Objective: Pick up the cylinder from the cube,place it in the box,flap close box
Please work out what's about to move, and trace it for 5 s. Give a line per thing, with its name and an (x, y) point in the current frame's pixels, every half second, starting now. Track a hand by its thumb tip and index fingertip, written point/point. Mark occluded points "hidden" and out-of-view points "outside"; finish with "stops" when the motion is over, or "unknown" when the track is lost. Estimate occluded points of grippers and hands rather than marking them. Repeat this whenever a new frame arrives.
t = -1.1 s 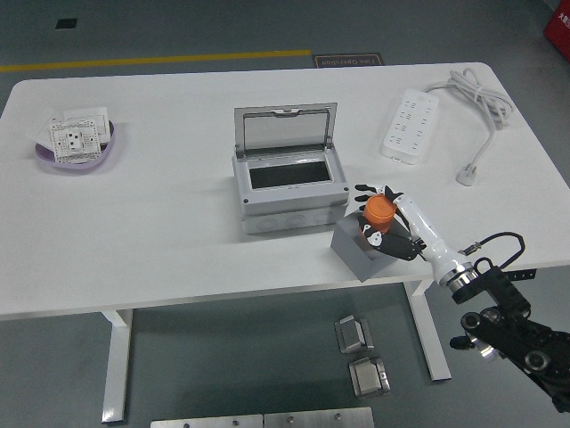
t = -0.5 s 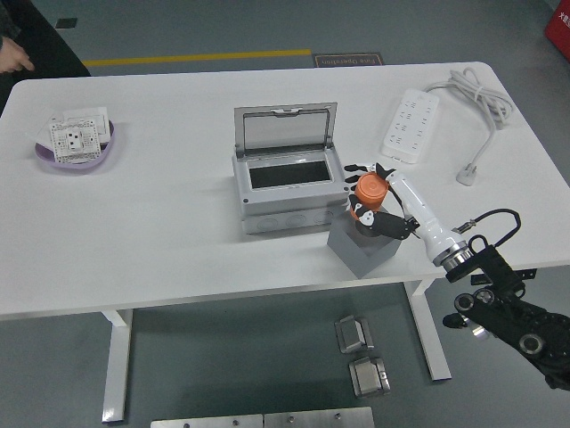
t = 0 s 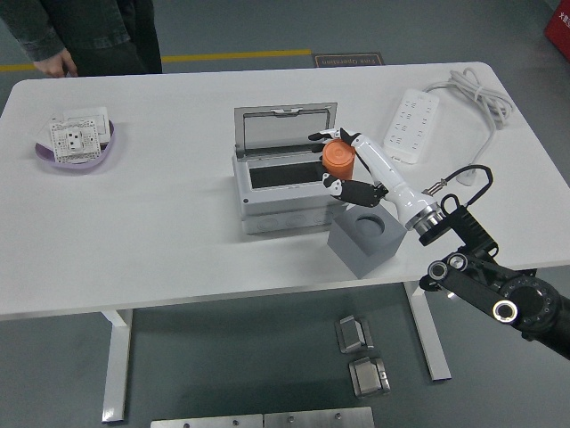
orange cylinder: (338, 163) (316, 149) (304, 146) (298, 152) (297, 149) (294, 159) (292, 178) (287, 185) hidden hidden hidden
five-fingered robot hand: (323, 172)/(310, 137) (293, 156)/(288, 141) (277, 152)/(271, 136) (273, 162)/(265, 143) (270, 160)/(256, 137) (269, 164)/(245, 132) (270, 168)/(246, 126) (272, 142)/(251, 95) (282, 107)/(271, 58) (284, 128)/(280, 78) (271, 160)/(261, 108)
human hand on the left: (75, 74)/(65, 79) (122, 73)/(114, 78) (172, 48)/(167, 53) (181, 54)/(177, 59) (172, 65)/(170, 71) stops
human hand on the right: outside (279, 45)/(285, 52) (273, 103)/(279, 114) (280, 106)/(286, 118) (281, 104)/(287, 119) (281, 104)/(287, 119) (281, 104)/(288, 119) (281, 105)/(287, 128) (281, 106)/(287, 140) stops

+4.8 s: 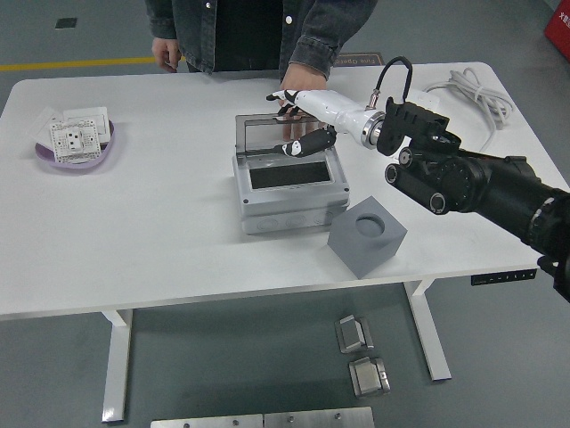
transparent hinged box lid: (286, 133) (287, 145) (288, 161) (289, 167) stops
five-fingered robot hand: (274, 148)/(267, 98) (266, 177)/(251, 124) (275, 191)/(261, 139) (303, 192)/(293, 140) (376, 164)/(376, 110) (477, 114)/(491, 69) (543, 93)/(550, 76) (532, 91)/(554, 61) (532, 90)/(553, 62) (532, 87)/(551, 60) (537, 85)/(557, 59)
human hand on the left: (175, 66)/(172, 72) (176, 63)/(173, 70) (166, 43)/(163, 49) (102, 21)/(99, 25) outside outside outside outside outside outside outside
human hand on the right: (281, 105)/(287, 139) (281, 106)/(288, 132) (280, 108)/(286, 135) (210, 98)/(220, 112) outside outside outside outside outside outside outside

